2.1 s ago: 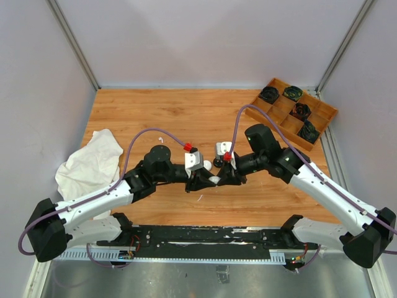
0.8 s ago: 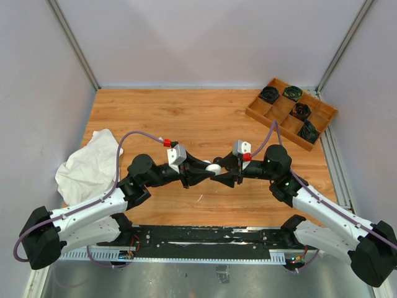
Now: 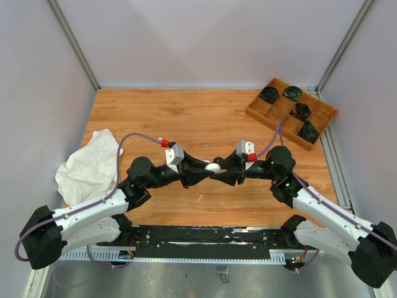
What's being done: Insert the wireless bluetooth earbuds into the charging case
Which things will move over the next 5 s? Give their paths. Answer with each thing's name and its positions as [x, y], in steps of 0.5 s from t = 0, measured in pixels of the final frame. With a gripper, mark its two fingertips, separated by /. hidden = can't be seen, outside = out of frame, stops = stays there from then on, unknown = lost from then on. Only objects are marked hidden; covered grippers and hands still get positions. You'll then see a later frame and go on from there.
white charging case: [213, 168] [213, 169] [213, 169] [213, 168] [213, 167] [213, 167] [214, 165] [218, 162] stops
robot's left gripper: [213, 167]/[214, 172] [213, 169]/[214, 174] [213, 166]/[215, 175] [211, 163]/[215, 172] [209, 159]/[213, 168] [205, 152]/[212, 161] [195, 147]/[206, 153] [164, 153]/[177, 151] [148, 152]/[160, 147] [147, 156]/[158, 151] [148, 159]/[159, 154]
robot's right gripper: [210, 175]/[211, 167] [210, 176]/[210, 169] [210, 175]/[210, 169] [210, 175]/[211, 169] [210, 175]/[210, 169] [210, 176]/[210, 170] [212, 170]/[213, 165] [216, 169]/[219, 164] stops

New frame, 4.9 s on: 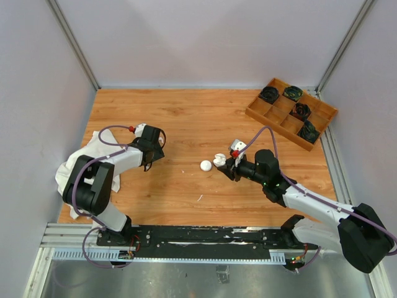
white earbud: hidden hidden hidden hidden [147, 168] [147, 168] [149, 169] [150, 169] [170, 164] [192, 160] [207, 159]
robot's left gripper: [147, 159]/[158, 154] [150, 163]/[161, 158] [149, 168]/[160, 163] [141, 165]/[152, 161] [143, 167]/[149, 164] [143, 167]/[148, 165] [143, 167]/[148, 165] [147, 167]/[150, 166] [168, 158]/[171, 157] [190, 152]/[193, 151] [205, 152]/[208, 152]

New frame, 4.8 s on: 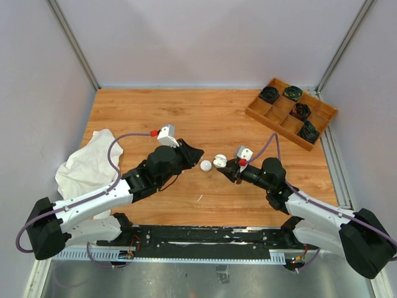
white earbud: [202, 158] [215, 160] hidden hidden hidden [222, 161] stops
robot's left gripper: [199, 151]/[202, 150] [212, 152]/[215, 152] [217, 153]/[220, 153] [219, 156]/[222, 156] [217, 157]/[223, 157] [205, 155]/[216, 154] [172, 145]/[184, 141] [154, 135]/[165, 130] [154, 137]/[162, 133] [159, 138]/[163, 136] [160, 143]/[163, 142]

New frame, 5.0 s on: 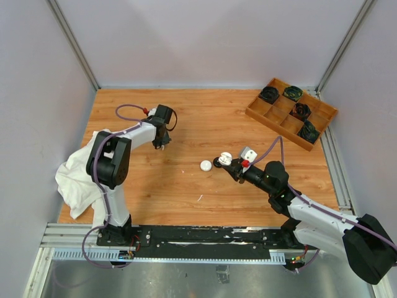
white earbud: [163, 147] [177, 166] [179, 169] [181, 173] [184, 173] [191, 167] [198, 161] [208, 157] hidden hidden hidden
robot's left gripper: [160, 144]/[163, 143] [175, 161]/[178, 161] [179, 172]/[185, 171] [178, 172]/[185, 172] [180, 171]/[184, 171] [180, 165]/[184, 165] [191, 154]/[195, 154] [204, 149]/[208, 149] [219, 150]/[222, 151] [223, 153]/[226, 153] [224, 152]/[227, 153]

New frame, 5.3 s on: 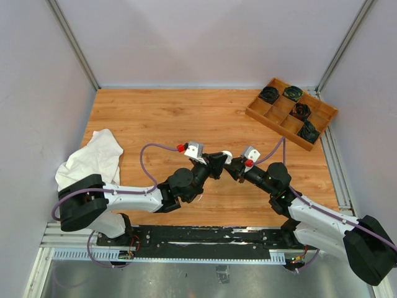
white charging case: [226, 158] [226, 158] [226, 158] [226, 158] [225, 158] [224, 160] [221, 164] [219, 166] [217, 168] [216, 169] [218, 173]
robot's left gripper: [223, 153]/[227, 154] [222, 156]/[225, 157] [222, 157]/[225, 158] [222, 160]/[228, 162] [227, 162]/[235, 165] [216, 155]/[226, 160] [209, 153]/[221, 160] [216, 161]/[224, 168] [217, 161]/[222, 168] [194, 151]/[207, 155] [152, 152]/[171, 151]
robot's right gripper: [222, 163]/[225, 159] [222, 164]/[225, 160] [222, 164]/[225, 160] [222, 164]/[225, 160] [222, 164]/[225, 160] [221, 166]/[223, 161] [217, 171]/[219, 167] [215, 174]/[217, 170] [212, 176]/[214, 172] [211, 171]/[212, 166] [218, 181]/[221, 179]

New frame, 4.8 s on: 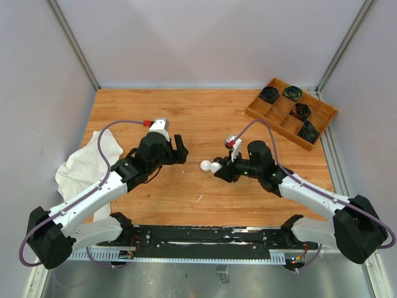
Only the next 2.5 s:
white charging case: [216, 168] [220, 179] [217, 178] [215, 176] stops
robot's left gripper: [169, 150]/[187, 150] [144, 153]/[164, 151] [139, 152]/[161, 150] [137, 149]/[159, 147] [127, 154]/[148, 150] [125, 160]/[145, 156]
robot's right gripper: [215, 174]/[217, 171] [218, 185]/[222, 184] [210, 180]/[217, 179] [218, 177]/[235, 173] [247, 167]/[270, 164] [266, 166]/[290, 164]

